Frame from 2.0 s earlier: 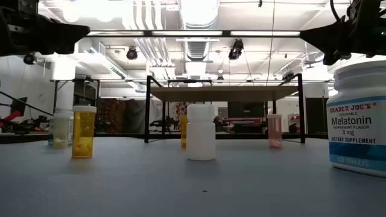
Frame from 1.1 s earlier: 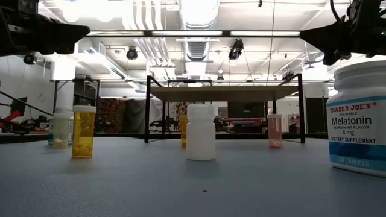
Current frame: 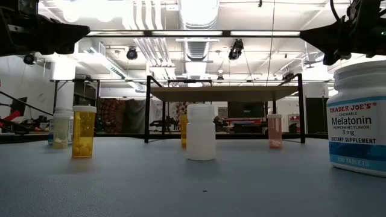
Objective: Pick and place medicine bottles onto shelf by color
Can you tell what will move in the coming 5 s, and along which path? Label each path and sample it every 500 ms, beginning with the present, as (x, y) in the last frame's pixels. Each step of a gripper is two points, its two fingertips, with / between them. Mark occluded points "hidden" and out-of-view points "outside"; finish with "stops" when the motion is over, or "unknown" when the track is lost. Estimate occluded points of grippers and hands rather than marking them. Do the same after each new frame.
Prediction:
robot's left gripper: (91, 39)/(91, 39) (94, 40)/(94, 40) (95, 25)/(95, 25) (103, 25)/(103, 25) (111, 15)/(111, 15) (120, 37)/(120, 37) (83, 74)/(83, 74) (73, 91)/(73, 92) (74, 98)/(66, 103) (72, 103)/(62, 108) (74, 106)/(64, 109)
robot's right gripper: (299, 41)/(299, 41) (299, 41)/(299, 41) (299, 39)/(299, 39) (301, 30)/(301, 30) (301, 30)/(301, 30) (301, 30)/(301, 30) (301, 30)/(301, 30) (300, 35)/(300, 35) stops

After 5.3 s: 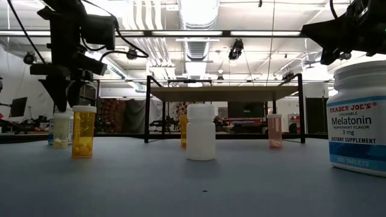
white melatonin bottle with blue label: (62, 126) (61, 126) (55, 126) (48, 126) (48, 126) (48, 126) (48, 126) (65, 115) (89, 99) (139, 66) (193, 33)
robot's left gripper: (73, 107)/(63, 110) (72, 111)/(63, 113) (69, 112)/(65, 113) (94, 89)/(94, 89) (58, 97)/(51, 96) (53, 105)/(40, 105) (56, 110)/(45, 110) (53, 112)/(46, 113) (92, 86)/(91, 83) (137, 57)/(137, 50) (186, 29)/(189, 16)
robot's right gripper: (301, 35)/(301, 36) (302, 35)/(301, 35) (303, 33)/(303, 33) (303, 33)/(303, 33) (303, 39)/(303, 39) (304, 37)/(304, 37) (304, 37)/(304, 38) (304, 39)/(304, 39) (306, 36)/(305, 36) (307, 23)/(307, 24) (310, 12)/(309, 12)

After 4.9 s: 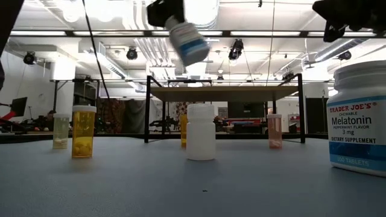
white melatonin bottle with blue label: (187, 40) (220, 4) (197, 37) (174, 61) (170, 68) (168, 72) stops
robot's left gripper: (178, 34)/(181, 23) (205, 6)/outside (195, 35)/(197, 32) (172, 53)/(172, 52) (165, 63)/(164, 62) (167, 63)/(166, 63) (168, 64)/(167, 64) (171, 57)/(170, 57) (168, 59)/(166, 59) (158, 67)/(158, 67) (169, 51)/(169, 51)

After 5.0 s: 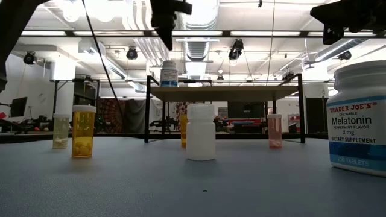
robot's left gripper: (169, 51)/(169, 51) (172, 62)/(172, 62) (174, 63)/(174, 63) (173, 59)/(173, 59) (171, 64)/(171, 64) (173, 66)/(173, 66) (182, 40)/(182, 40) (160, 70)/(160, 70) (167, 71)/(167, 71) (179, 52)/(179, 52) (161, 62)/(161, 62)

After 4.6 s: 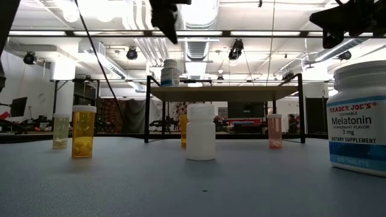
robot's left gripper: (175, 44)/(175, 44) (160, 65)/(160, 65) (163, 66)/(163, 66) (167, 62)/(167, 62) (184, 38)/(184, 38) (183, 50)/(183, 50) (176, 58)/(176, 58) (168, 60)/(168, 60) (168, 58)/(168, 58) (179, 39)/(179, 39) (161, 69)/(161, 69)

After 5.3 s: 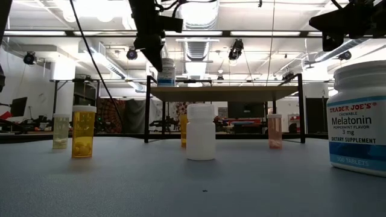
robot's left gripper: (160, 71)/(160, 71) (159, 72)/(159, 72) (160, 72)/(160, 72) (201, 35)/(201, 35) outside outside outside outside (188, 3)/(188, 3) (177, 17)/(177, 17) (178, 16)/(178, 16)
robot's right gripper: (308, 29)/(308, 29) (308, 29)/(308, 29) (308, 29)/(308, 29) (308, 29)/(308, 29) (308, 30)/(307, 30) (306, 20)/(306, 20) (292, 42)/(292, 43) (287, 47)/(287, 47) (265, 51)/(265, 51) (286, 80)/(285, 81) (283, 87)/(279, 93)

